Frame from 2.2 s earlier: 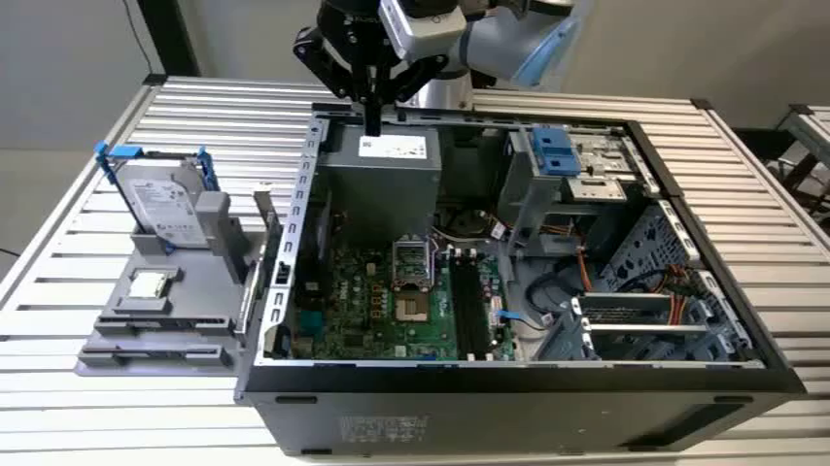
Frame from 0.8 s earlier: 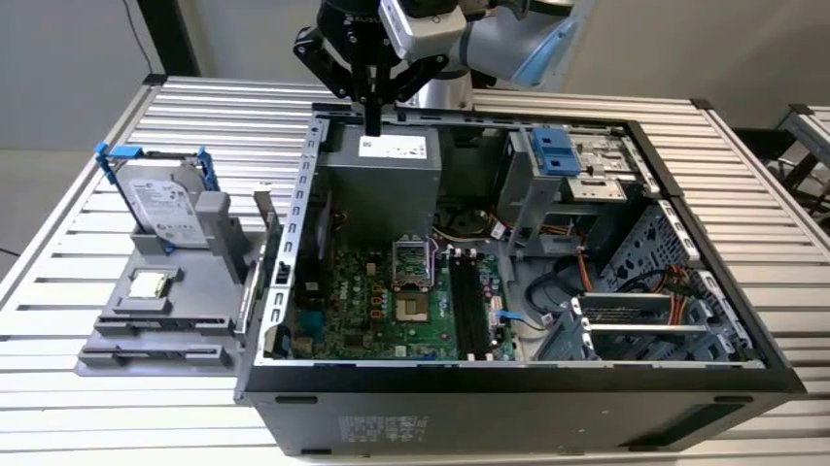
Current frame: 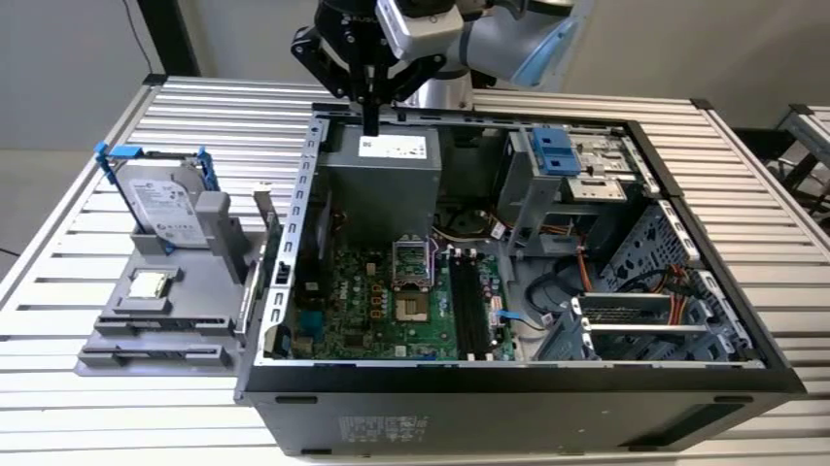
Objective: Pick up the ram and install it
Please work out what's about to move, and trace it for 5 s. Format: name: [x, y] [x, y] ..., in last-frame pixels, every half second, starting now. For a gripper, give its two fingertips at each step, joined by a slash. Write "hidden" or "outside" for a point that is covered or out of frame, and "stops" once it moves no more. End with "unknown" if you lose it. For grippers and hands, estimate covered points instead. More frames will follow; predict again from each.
gripper: [372, 130]/[372, 130] [365, 130]/[365, 130] [360, 129]/[360, 129] [355, 129]/[355, 129] [350, 129]/[350, 129] [347, 129]/[347, 129] [343, 129]/[343, 129] [340, 129]/[340, 129] [336, 129]/[336, 129] stops

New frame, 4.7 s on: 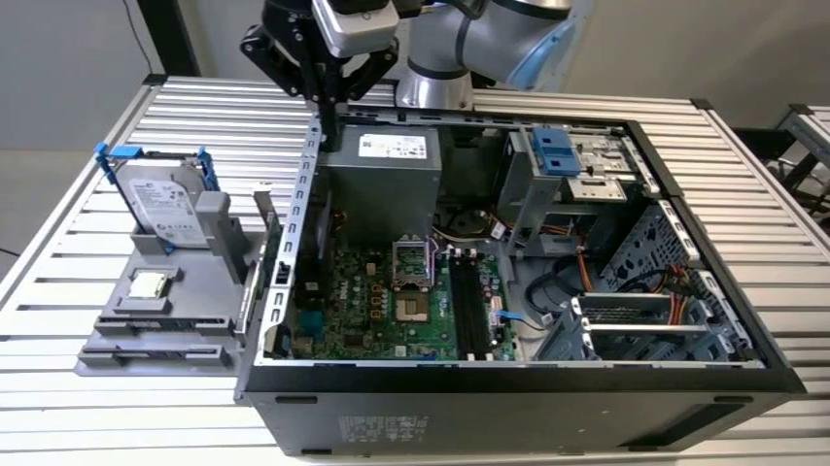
gripper: [332, 128]/[332, 128] [329, 128]/[329, 128] [327, 128]/[327, 128] [324, 128]/[324, 128] [321, 128]/[321, 128] [319, 128]/[319, 128] [318, 128]/[318, 128] [317, 128]/[317, 128] [315, 128]/[315, 128] stops

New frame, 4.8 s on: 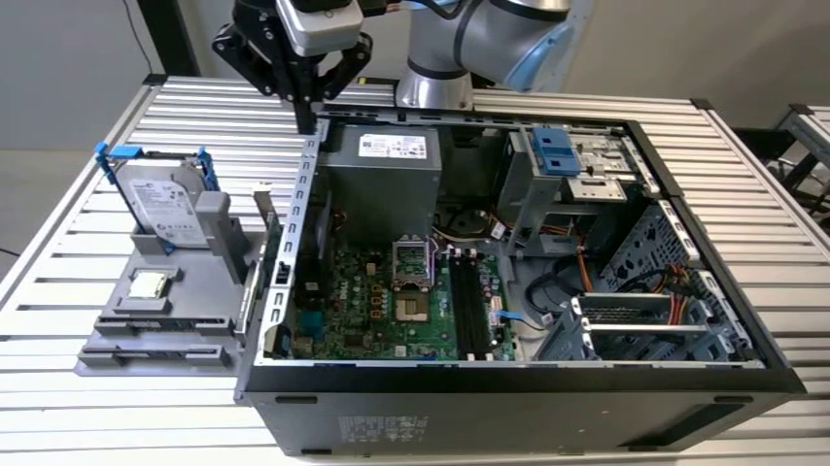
gripper: [310, 128]/[310, 128] [307, 128]/[307, 128] [306, 128]/[306, 128] [303, 127]/[303, 127] [297, 127]/[297, 127] [292, 127]/[292, 127] [286, 127]/[286, 127] [280, 127]/[280, 127] [271, 126]/[271, 126] [259, 126]/[259, 126] [247, 126]/[247, 126]

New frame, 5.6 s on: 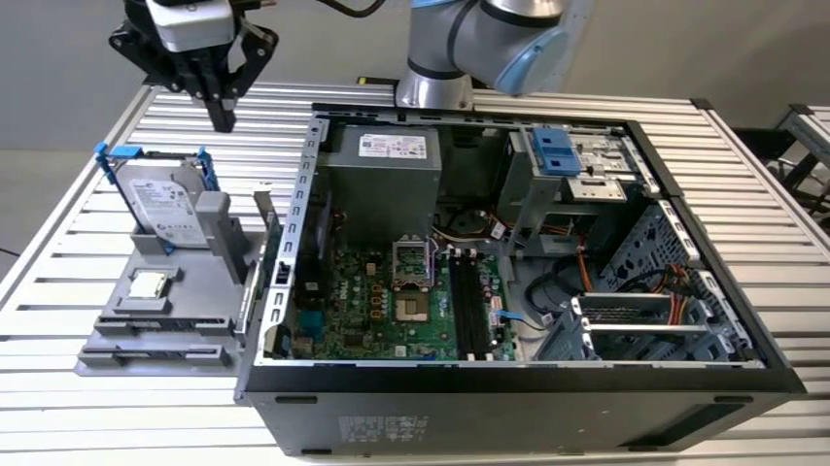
gripper: [226, 125]/[226, 125] [212, 124]/[212, 124] [205, 124]/[205, 124] [198, 124]/[198, 124] [191, 124]/[191, 124] [183, 123]/[183, 123] [178, 123]/[178, 123] [173, 123]/[173, 123] [167, 123]/[167, 123] [160, 123]/[160, 123] [160, 123]/[160, 123]

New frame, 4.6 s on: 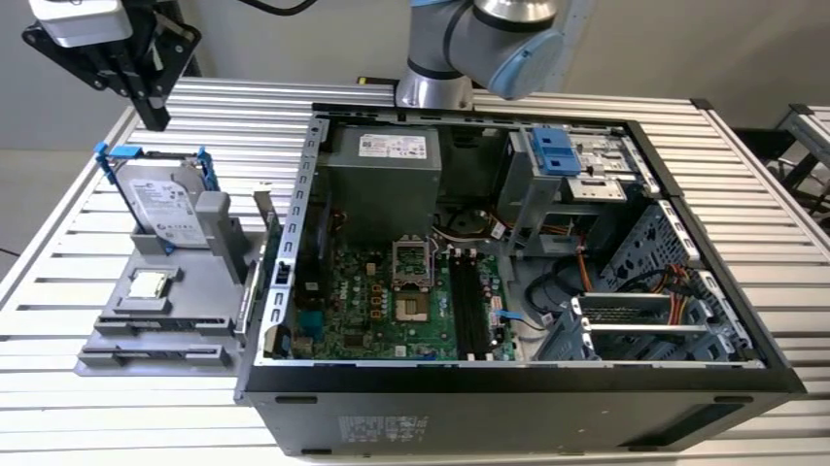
gripper: [160, 123]/[160, 123] [159, 123]/[159, 123] [151, 122]/[151, 122] [148, 124]/[148, 124] [146, 127]/[146, 127] [144, 131]/[144, 131] [142, 135]/[142, 135] [140, 138]/[140, 138] [138, 141]/[138, 141] stops

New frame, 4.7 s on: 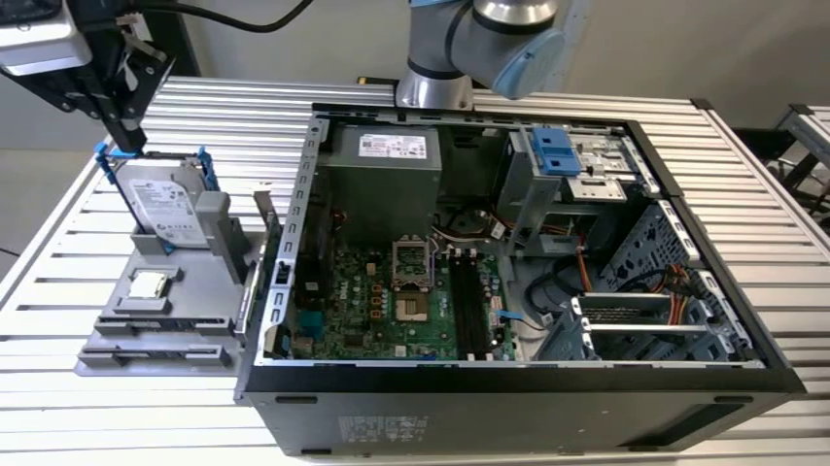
gripper: [136, 145]/[136, 145] [135, 147]/[135, 147] [133, 149]/[133, 149] [132, 151]/[132, 151] [131, 153]/[131, 153] [130, 156]/[130, 156] [129, 157]/[129, 157] [128, 158]/[128, 158] [128, 159]/[128, 159] [126, 162]/[126, 162] [125, 165]/[125, 165]

